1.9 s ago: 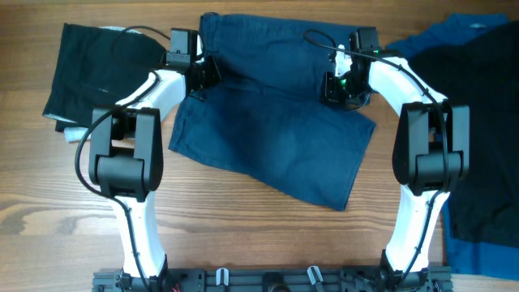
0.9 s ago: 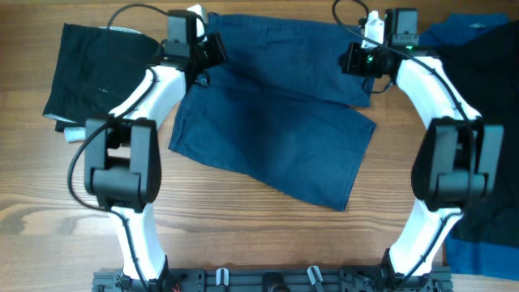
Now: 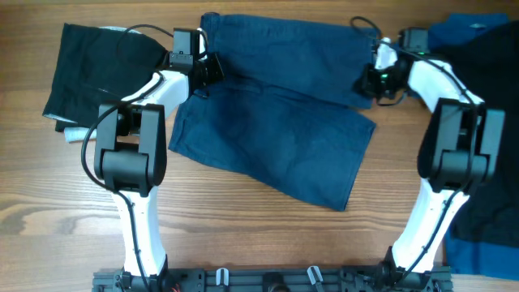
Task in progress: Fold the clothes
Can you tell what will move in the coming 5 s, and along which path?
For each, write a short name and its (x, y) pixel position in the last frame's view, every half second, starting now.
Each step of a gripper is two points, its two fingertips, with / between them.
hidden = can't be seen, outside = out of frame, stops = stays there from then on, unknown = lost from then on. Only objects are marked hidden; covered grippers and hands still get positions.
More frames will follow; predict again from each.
robot's left gripper: (220, 68)/(220, 68) (216, 57)/(216, 57) (220, 69)/(220, 68) (217, 68)/(217, 68) (194, 62)/(196, 61) (195, 99)/(195, 99) (197, 126)/(197, 126) (199, 146)/(199, 146) (179, 128)/(204, 117) (168, 124)/(202, 110) (168, 123)/(202, 109)
robot's right gripper: (357, 87)/(359, 88) (384, 74)/(385, 74) (347, 94)/(348, 95) (352, 110)/(353, 110) (365, 111)/(370, 113) (375, 133)/(377, 133) (374, 126)/(376, 127) (375, 110)/(389, 116) (377, 130)/(396, 140) (366, 184)/(380, 194) (357, 197)/(371, 211)

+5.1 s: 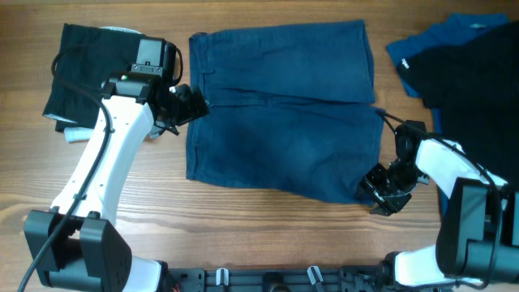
blue shorts: (285, 111) (285, 111) (285, 111) (285, 111) (284, 108) (282, 104) (277, 107) (272, 111) (269, 101) stops
robot's left gripper: (168, 123)/(202, 109) (170, 136)/(203, 122) (180, 180)/(210, 164) (193, 182)/(201, 177) (197, 182)/(197, 181) (195, 172)/(195, 171) (190, 181)/(191, 181) (183, 180)/(183, 180) (177, 132)/(177, 131) (176, 118)/(176, 118) (176, 119)/(177, 118)
robot's right gripper: (357, 197)/(370, 211) (360, 200)/(360, 200) (359, 197)/(359, 197) (359, 196)/(359, 196) (363, 192)/(363, 192) (373, 173)/(373, 173) (379, 157)/(379, 157) (386, 151)/(386, 151) (399, 93)/(399, 93) (378, 118)/(381, 120) (347, 141)/(353, 145)

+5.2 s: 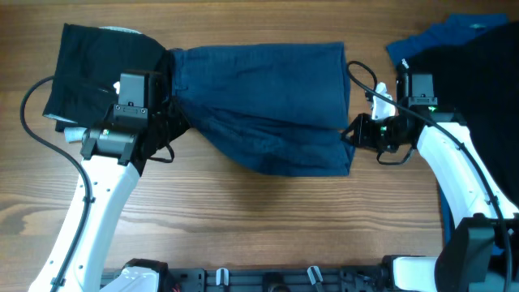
robot's right gripper: (343, 135)/(351, 137) (319, 142)/(327, 149) (309, 150)/(319, 164) (310, 157)/(318, 173) (309, 154)/(318, 174) (311, 160)/(316, 173) (310, 151)/(314, 162) (304, 151)/(308, 163) (311, 154)/(316, 165) (319, 155)/(319, 156) (337, 146)/(337, 146)

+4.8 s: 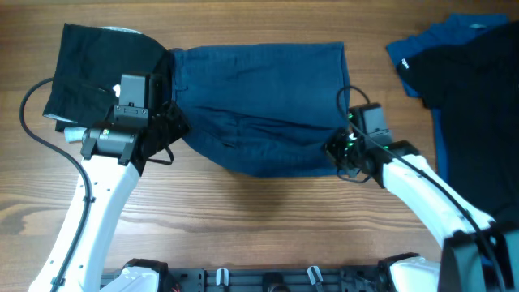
blue shorts: (264, 108) (264, 100) (265, 100) (266, 103) (266, 103) (266, 103) (266, 103) (266, 103) (264, 95) stops
robot's left gripper: (175, 123)/(175, 123) (174, 117)/(174, 117) (173, 90)/(173, 90) (172, 87)/(172, 87) (172, 88)/(172, 88) (171, 88)/(171, 88) (171, 88)/(171, 88) (171, 88)/(171, 88) (169, 86)/(169, 86) (171, 69)/(171, 69) (172, 78)/(172, 78)
robot's right gripper: (326, 150)/(327, 150) (341, 133)/(341, 133) (351, 75)/(351, 75) (333, 87)/(353, 90) (334, 108)/(340, 101) (318, 115)/(321, 105) (311, 124)/(312, 113) (311, 119)/(311, 119) (331, 74)/(331, 74) (334, 51)/(335, 51) (314, 74)/(343, 49)

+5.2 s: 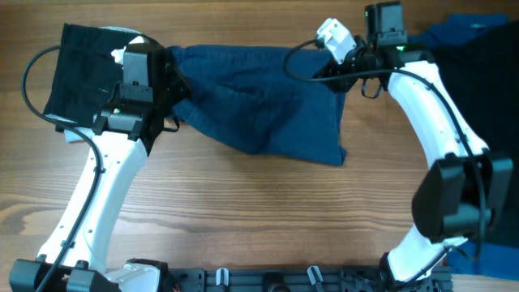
blue shorts: (264, 99) (264, 98) (264, 98) (263, 98) (262, 96) (261, 94) (262, 90) (264, 86) (261, 82) (258, 83) (256, 83)
robot's left gripper: (172, 78)/(172, 78) (167, 66)/(168, 66) (167, 66)/(168, 66) (167, 66)/(168, 66) (167, 66)/(168, 66) (167, 65)/(168, 65) (164, 58)/(164, 58) (176, 47)/(176, 47) (178, 57)/(178, 57) (173, 64)/(176, 62) (170, 37)/(190, 26)
robot's right gripper: (315, 76)/(329, 58) (301, 92)/(307, 64) (298, 105)/(301, 82) (299, 101)/(299, 95) (298, 101)/(298, 101) (303, 83)/(303, 83) (315, 56)/(315, 56) (319, 35)/(319, 35) (316, 33)/(316, 33) (315, 46)/(315, 46) (314, 36)/(328, 33)

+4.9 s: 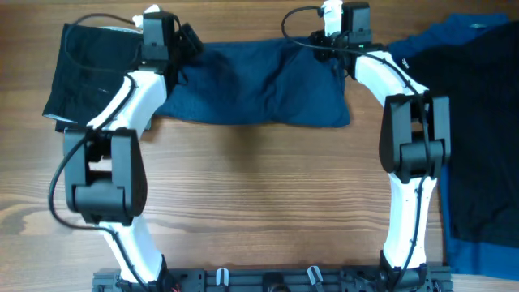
blue shorts: (256, 83) (256, 83) (260, 90) (269, 104) (277, 114) (277, 114) (276, 113) stops
robot's left gripper: (169, 47)/(194, 32) (203, 65)/(203, 65) (207, 88)/(207, 88) (215, 125)/(215, 125) (221, 98)/(221, 98) (207, 83)/(207, 83) (197, 77)/(197, 77) (185, 60)/(185, 60) (214, 103)/(214, 103) (177, 83)/(177, 83) (186, 80)/(186, 80)
robot's right gripper: (311, 37)/(326, 32) (314, 63)/(315, 63) (317, 97)/(317, 97) (336, 122)/(336, 122) (351, 97)/(351, 97) (337, 73)/(340, 73) (336, 75)/(339, 74) stops

